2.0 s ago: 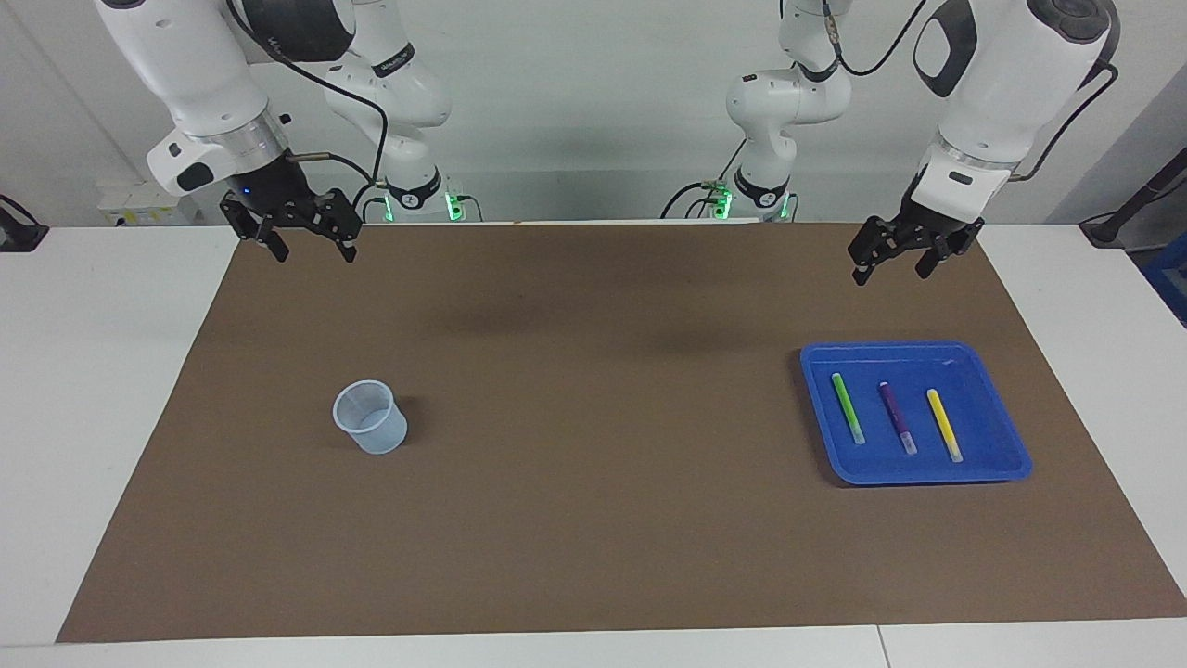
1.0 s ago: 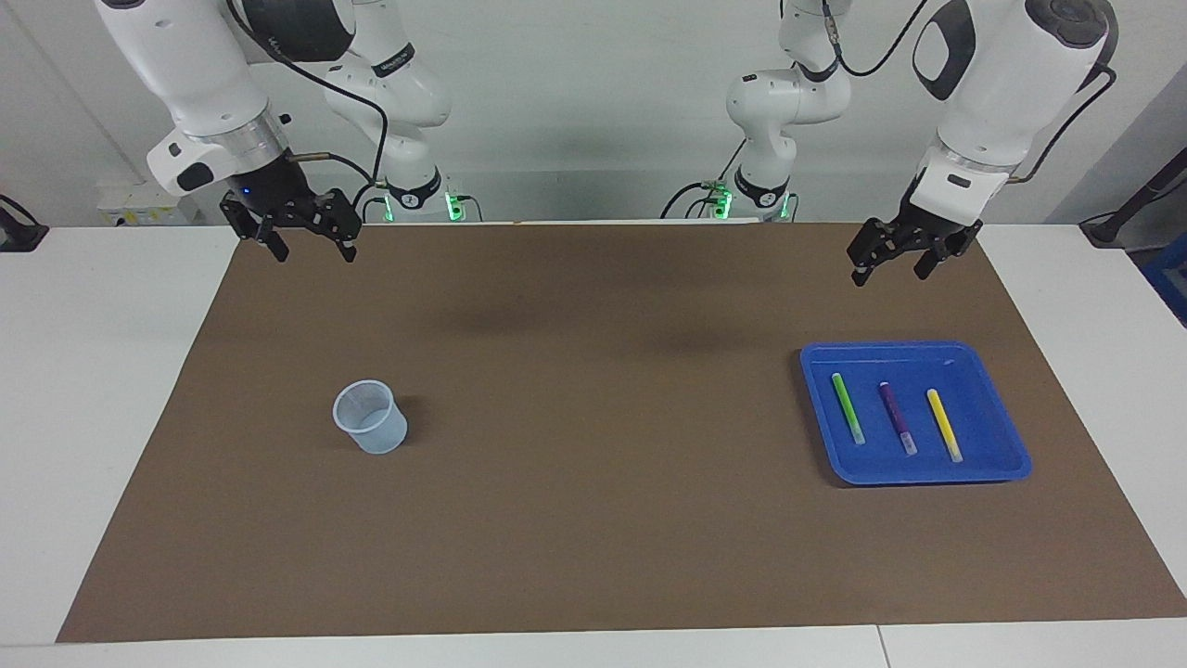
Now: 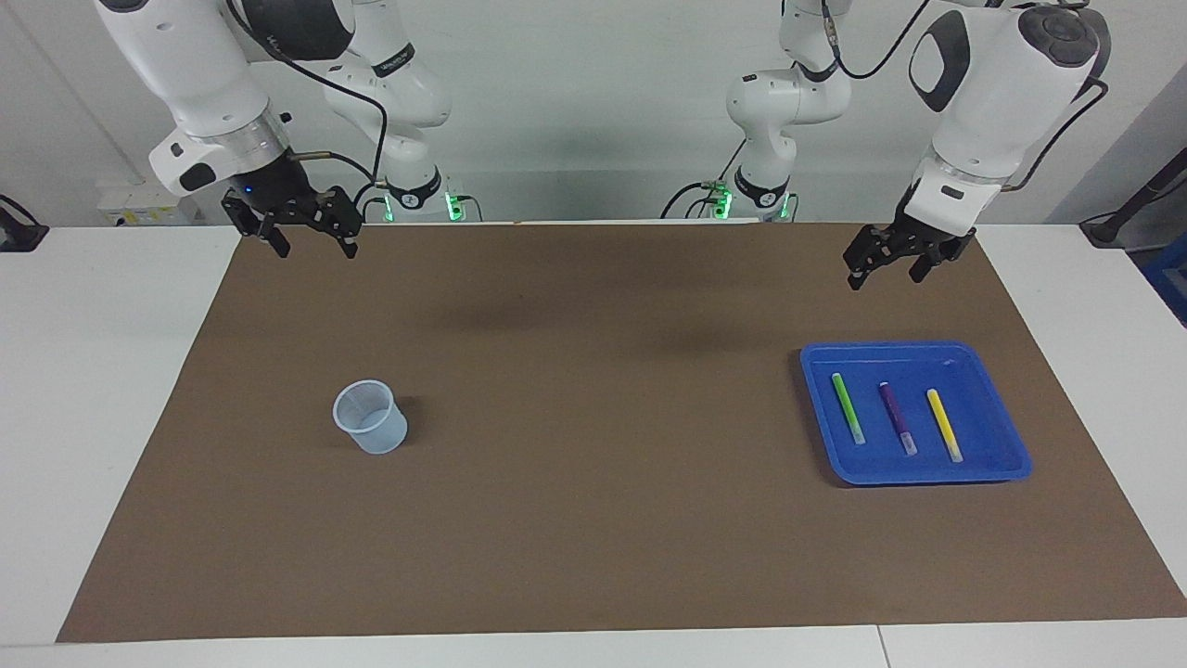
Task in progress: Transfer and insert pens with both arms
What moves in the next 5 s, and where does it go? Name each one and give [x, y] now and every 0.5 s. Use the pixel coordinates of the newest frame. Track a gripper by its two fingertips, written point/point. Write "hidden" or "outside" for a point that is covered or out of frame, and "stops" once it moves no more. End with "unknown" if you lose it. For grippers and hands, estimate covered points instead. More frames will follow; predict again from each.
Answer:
robot's left gripper: [857, 285]/[914, 278] [862, 287]/[917, 278] [866, 295]/[922, 286] [866, 296]/[921, 286] [870, 302]/[925, 293] [876, 337]/[927, 327] [863, 396]/[912, 387] [854, 430]/[902, 421] [844, 428]/[888, 421] [841, 426]/[875, 420] [853, 426]/[861, 424]
robot's right gripper: [287, 251]/[350, 252] [284, 250]/[347, 251] [284, 250]/[347, 251] [285, 250]/[348, 251] [285, 250]/[348, 251] [285, 249]/[348, 250] [276, 248]/[339, 250] [270, 247]/[332, 251] [251, 244]/[315, 242] [222, 232]/[290, 221] [263, 242]/[326, 236]

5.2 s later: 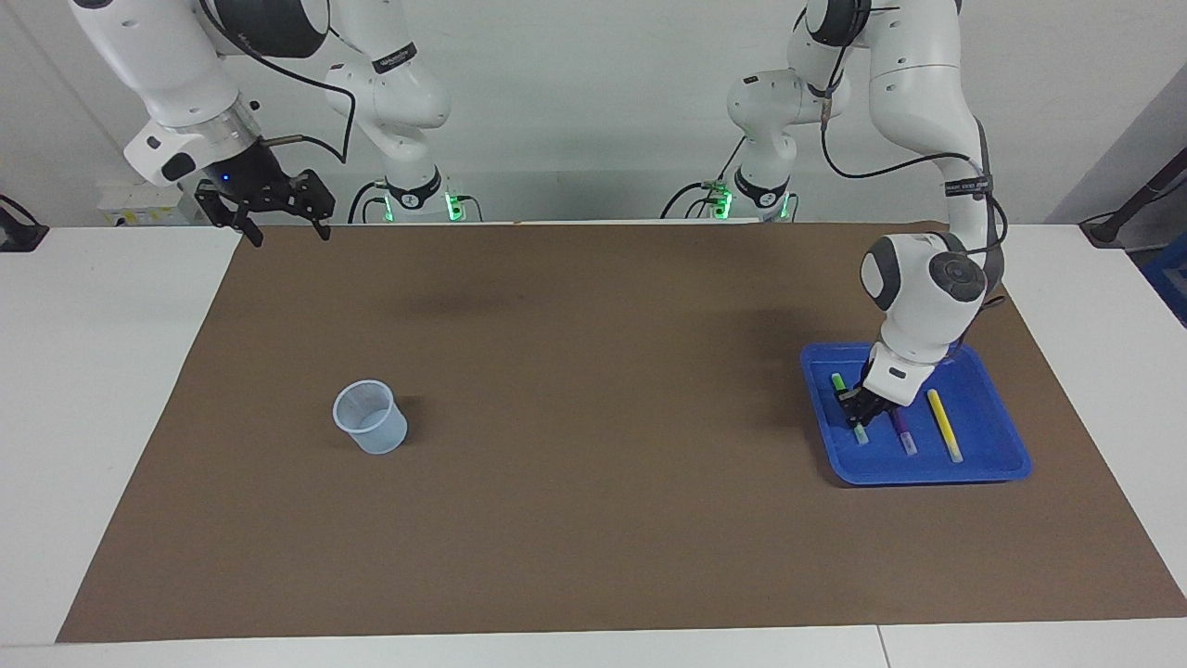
green pen: [849, 408] [867, 404] [849, 397] [776, 376] [682, 349] [630, 327] [589, 316] [566, 317] stops
robot's left gripper: [854, 425]/[862, 424] [875, 420]/[883, 419] [853, 415]/[860, 411] [787, 396]/[792, 391] [700, 364]/[703, 358] [648, 337]/[649, 329] [611, 327]/[610, 320] [587, 330]/[586, 323] stops
robot's right gripper: [275, 247]/[337, 244] [299, 248]/[356, 251] [354, 257]/[406, 257] [395, 287]/[438, 275] [429, 309]/[464, 291] [470, 325]/[511, 299] [489, 323]/[531, 296] [508, 319]/[547, 293] [518, 317]/[544, 300] stops

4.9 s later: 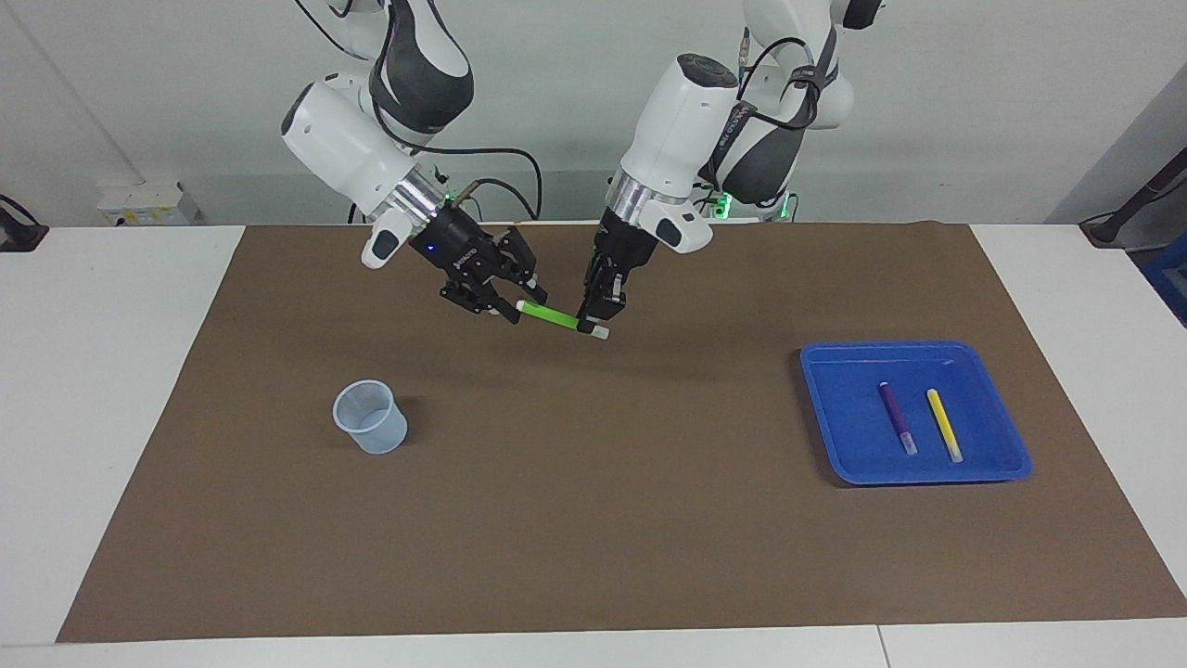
green pen: [562, 319] [562, 319] [562, 319] [559, 326] [550, 333] [496, 343] [405, 355] [354, 365] [345, 384] [350, 391] [352, 393]
robot's left gripper: [584, 332]/[583, 325] [584, 332]/[583, 325] [584, 332]/[583, 326] [584, 334]/[583, 327] [581, 330]/[581, 326] [585, 337]/[582, 311] [646, 322]/[655, 296] [717, 323]/[737, 302] [804, 325]/[832, 311] [857, 340]/[889, 330] [889, 364]/[921, 358]
robot's right gripper: [518, 318]/[543, 300] [520, 318]/[543, 302] [524, 317]/[541, 306] [530, 313]/[541, 306] [529, 317]/[537, 311] [488, 330]/[497, 325] [382, 340]/[393, 336] [335, 349]/[347, 345] [319, 363]/[331, 359] [326, 373]/[337, 369] [330, 377]/[341, 373]

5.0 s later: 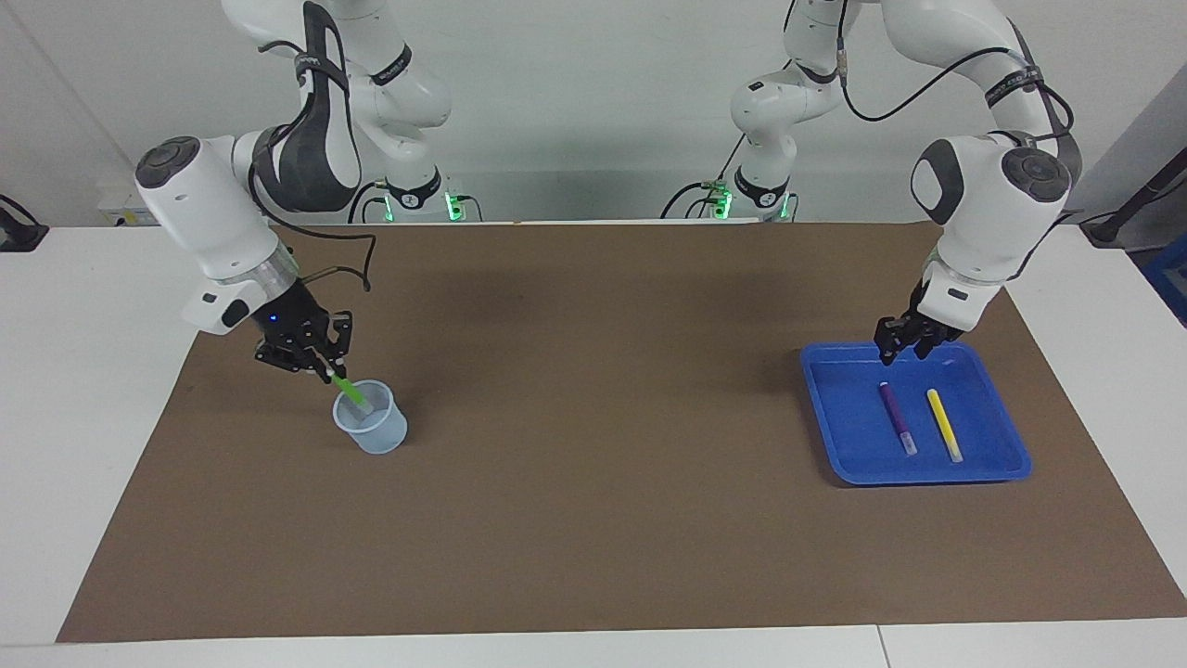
green pen: [352, 393] [353, 394] [358, 401] [367, 417] stops
purple pen: [898, 419] [898, 419] [898, 419] [898, 419] [898, 419] [898, 419] [897, 417] [895, 407] [871, 398] [779, 381] [676, 362]
robot's left gripper: [890, 365]/[922, 358] [893, 391]/[928, 384] [889, 396]/[939, 387] [883, 409]/[931, 401] [880, 422]/[927, 415] [878, 427]/[917, 422] [883, 427]/[898, 426] [890, 418]/[899, 417] [864, 404]/[872, 401] [767, 389]/[772, 384] [689, 379]/[692, 372]
robot's right gripper: [330, 377]/[341, 373] [332, 377]/[343, 373] [313, 384]/[357, 369] [280, 373]/[342, 354] [262, 336]/[326, 319] [262, 331]/[326, 315] [255, 325]/[321, 309] [236, 307]/[303, 294] [222, 295]/[290, 283] [234, 291]/[302, 278] [238, 277]/[303, 264]

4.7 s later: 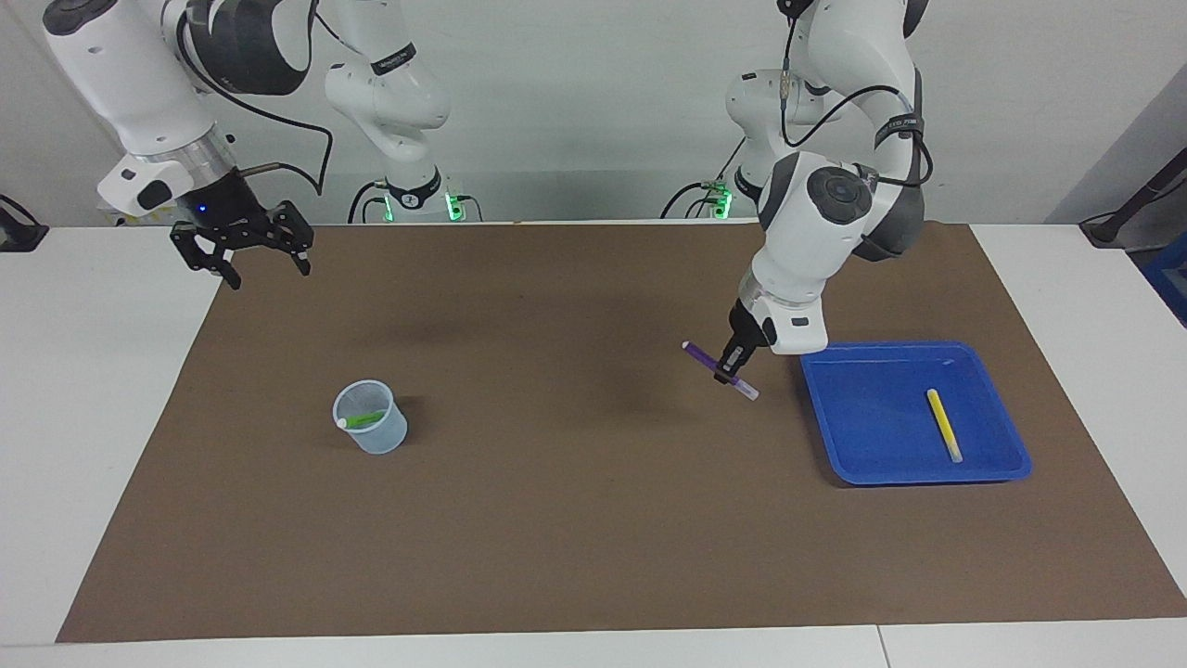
purple pen: [720, 369] [639, 357] [584, 343] [566, 342] [560, 343] [555, 343] [549, 343] [544, 341] [530, 339] [518, 334] [503, 332]
robot's left gripper: [725, 381]/[729, 375] [650, 371]/[651, 363] [581, 351]/[581, 344] [569, 354]/[568, 347] [567, 354]/[565, 347] [561, 353]/[559, 346] [556, 354]/[553, 347] [550, 354]/[548, 347] [537, 351]/[534, 344] [518, 344]/[516, 338] [503, 342]/[502, 336]
robot's right gripper: [237, 285]/[303, 272] [239, 273]/[304, 261] [239, 273]/[304, 261] [239, 273]/[304, 261] [239, 271]/[303, 260] [259, 272]/[321, 257] [307, 296]/[363, 275] [352, 335]/[400, 311] [396, 334]/[443, 305] [414, 329]/[462, 299] [408, 329]/[456, 297]

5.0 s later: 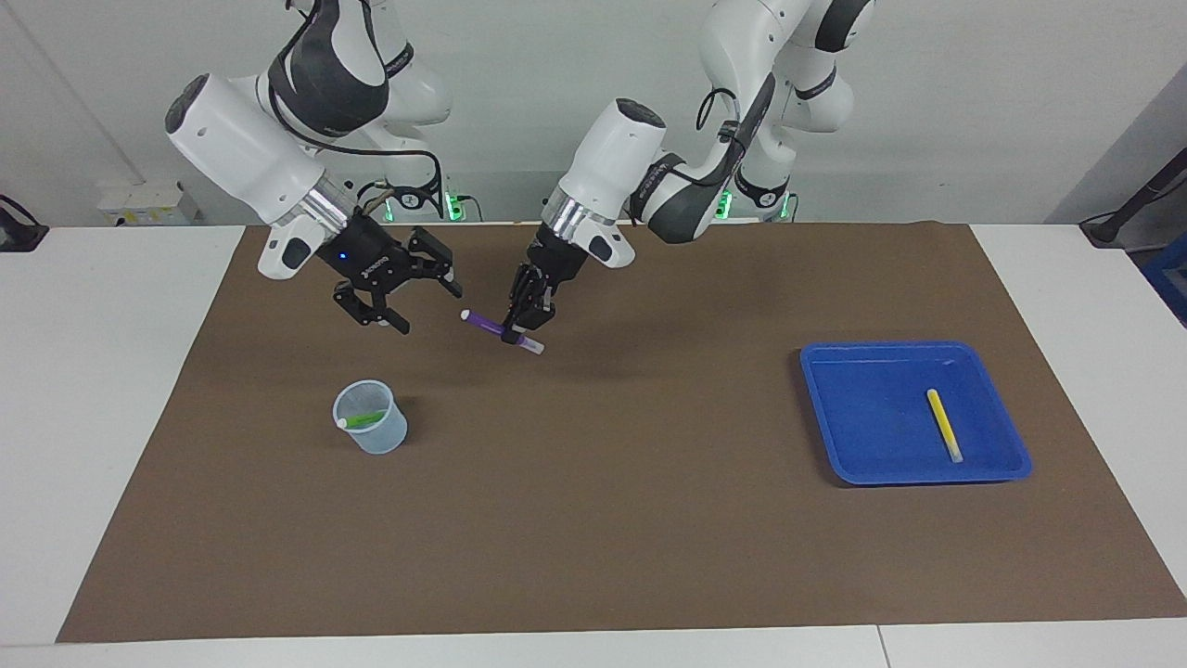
purple pen: [503, 332] [497, 330] [497, 331] [497, 332] [497, 336] [499, 336] [454, 347] [399, 357] [349, 369] [350, 389] [356, 412]
robot's left gripper: [503, 342]/[501, 336] [502, 342]/[500, 336] [502, 345]/[501, 339] [502, 345]/[500, 340] [504, 349]/[502, 343] [504, 349]/[502, 344] [522, 361]/[512, 338] [605, 394]/[583, 361] [687, 423]/[648, 387] [699, 425]/[676, 387] [786, 421]/[790, 381]
robot's right gripper: [408, 329]/[456, 298] [440, 331]/[485, 303] [448, 334]/[482, 314] [460, 332]/[487, 316] [471, 328]/[483, 321] [471, 328]/[483, 321] [461, 333]/[472, 327] [371, 342]/[383, 338] [323, 351]/[336, 348] [331, 375]/[343, 372] [299, 382]/[355, 368]

